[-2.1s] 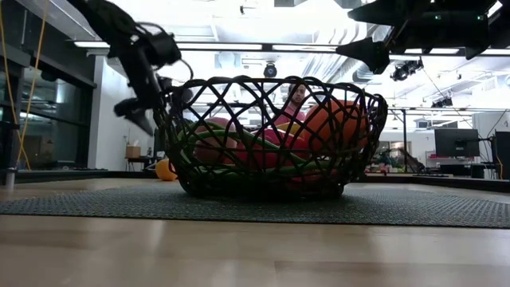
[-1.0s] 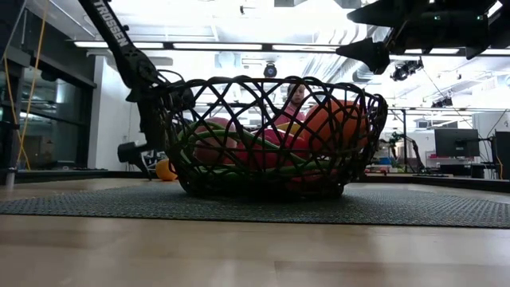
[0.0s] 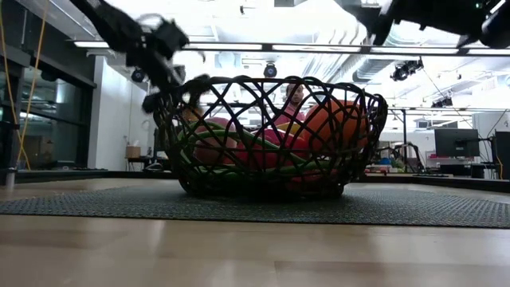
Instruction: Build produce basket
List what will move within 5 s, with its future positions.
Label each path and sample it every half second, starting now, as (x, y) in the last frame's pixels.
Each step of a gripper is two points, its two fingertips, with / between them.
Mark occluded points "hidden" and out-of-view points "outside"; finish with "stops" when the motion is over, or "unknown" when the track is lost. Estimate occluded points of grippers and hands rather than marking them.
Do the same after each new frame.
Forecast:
small orange fruit: (193, 115) (211, 70) (220, 49) (226, 33) (223, 61) (216, 116) (215, 140) stops
robot's left gripper: (186, 115)/(200, 110) (208, 71)/(219, 63) (240, 8)/outside (238, 0)/outside (241, 82)/(238, 73) (232, 114)/(228, 106) (238, 95)/(234, 80) outside outside outside outside
robot's right gripper: outside/(341, 11) outside/(335, 24) outside/(334, 22) outside/(334, 23) outside/(335, 25) outside/(335, 28) outside/(335, 28) outside/(334, 24) stops

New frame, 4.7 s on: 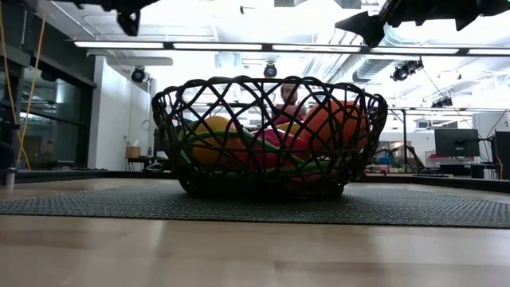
robot's left gripper: outside outside (127, 17)/(127, 17) (131, 35)/(131, 35) stops
robot's right gripper: outside/(334, 23) outside/(334, 23) outside/(334, 23) outside/(334, 16) outside/(335, 18) outside/(337, 32) outside/(362, 38) (384, 20)/(367, 49) (390, 17)/(389, 18) (400, 53)/(400, 53) (399, 70)/(399, 70)

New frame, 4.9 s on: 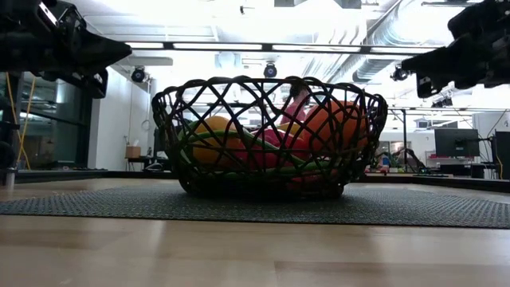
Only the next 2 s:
robot's right gripper: (401, 64)/(401, 64) (393, 90)/(393, 90) stops

